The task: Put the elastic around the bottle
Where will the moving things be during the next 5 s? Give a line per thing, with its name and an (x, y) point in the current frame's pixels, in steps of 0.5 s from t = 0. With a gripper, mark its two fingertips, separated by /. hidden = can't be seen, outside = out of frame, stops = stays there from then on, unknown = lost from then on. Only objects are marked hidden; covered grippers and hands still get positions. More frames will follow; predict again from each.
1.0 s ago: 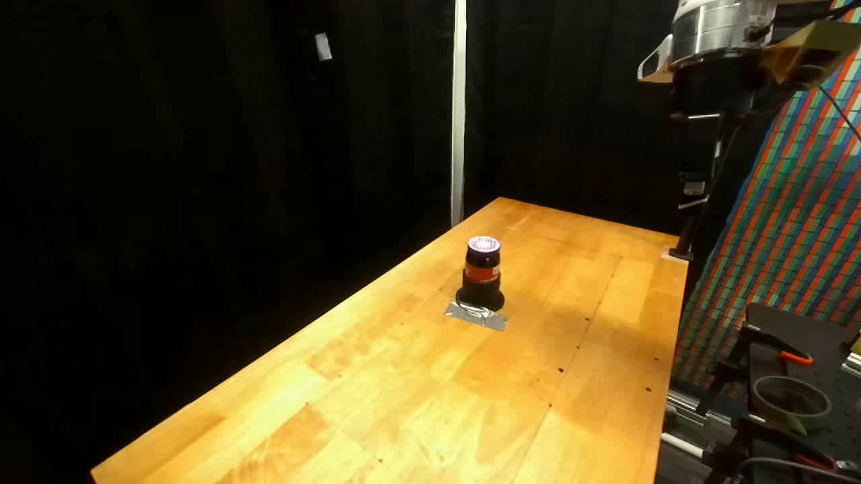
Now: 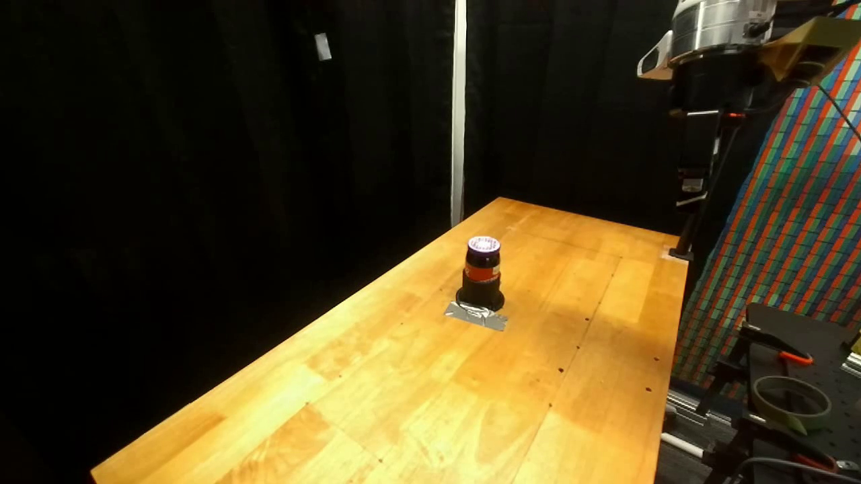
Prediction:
thin elastic band: (691, 200) (588, 203) (484, 206) (465, 220) (465, 237) (466, 234) (472, 237) (481, 242) (485, 249) (490, 255) (496, 261)
gripper: (690, 209)/(687, 213) (575, 197)/(553, 203) (498, 205)/(471, 215) (479, 222)/(451, 232) (480, 237)/(452, 247) (480, 236)/(450, 246) (487, 240)/(457, 250) (497, 249)/(466, 258) (498, 254)/(467, 263) (505, 259)/(476, 267) (515, 267)/(489, 274)

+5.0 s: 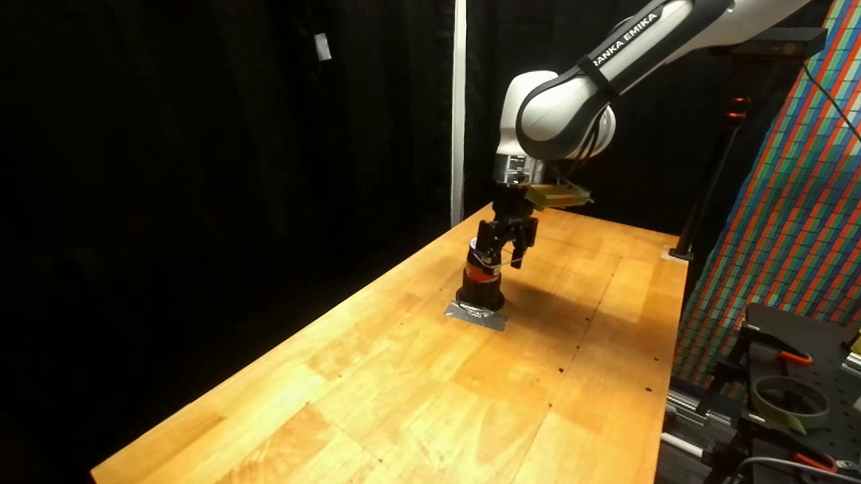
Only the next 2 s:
gripper: (515, 267)/(489, 274) (507, 278)/(497, 282) (506, 276)/(503, 277) (504, 264)/(501, 265) (507, 251)/(504, 252)

